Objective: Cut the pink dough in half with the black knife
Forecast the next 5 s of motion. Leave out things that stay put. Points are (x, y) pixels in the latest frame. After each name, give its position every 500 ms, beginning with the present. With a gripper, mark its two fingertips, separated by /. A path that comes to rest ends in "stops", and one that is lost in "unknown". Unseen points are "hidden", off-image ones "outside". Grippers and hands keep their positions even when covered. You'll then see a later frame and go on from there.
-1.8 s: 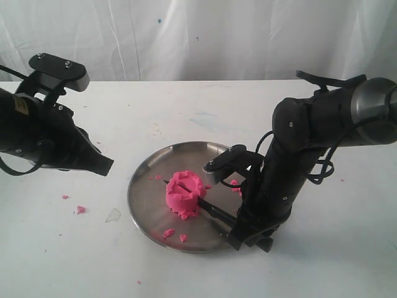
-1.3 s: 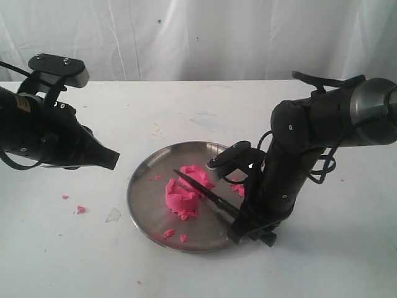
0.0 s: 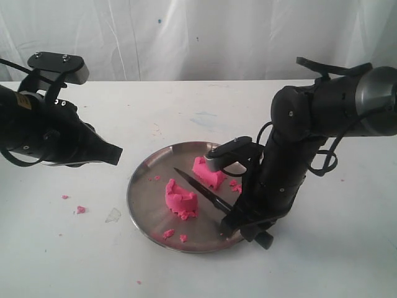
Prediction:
black knife: (222, 205) (214, 190) (206, 176) (249, 162) (249, 184) (236, 190) (239, 183) (220, 156) (221, 158) (223, 167) (223, 169)
pink dough half: (181, 199) (176, 202) (172, 205) stops
pink dough half: (208, 172) (208, 172) (208, 172) (208, 172) (206, 173) (198, 175) stops
robot's left gripper: (104, 154)/(106, 154) (104, 154)/(107, 154) (104, 154)/(107, 154) (107, 153)/(110, 153) (108, 153)/(110, 153) (108, 153)/(110, 153) (118, 150)/(121, 150) (123, 149)/(125, 148) stops
robot's right gripper: (244, 240)/(252, 233) (235, 251)/(243, 244) (226, 231)/(234, 225) (268, 196)/(277, 189) (268, 216)/(277, 210) (254, 224)/(262, 218) (257, 212)/(266, 206) (236, 186)/(245, 180) (236, 187)/(245, 181) (263, 173)/(275, 164) (396, 162)/outside

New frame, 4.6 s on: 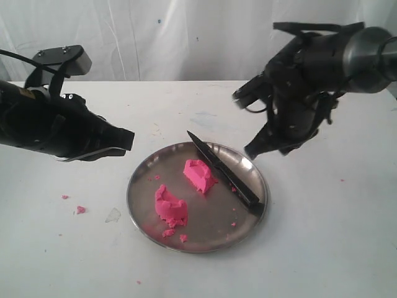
robot's left gripper: (123, 149)/(125, 149) (123, 149)/(125, 149) (123, 145)/(125, 145) (123, 145)/(125, 145) (123, 145)/(125, 145) (123, 145)/(125, 145) (123, 145)/(125, 145) (122, 143)/(124, 144) outside outside outside
robot's right gripper: (283, 153)/(295, 146) outside outside outside outside outside outside stops

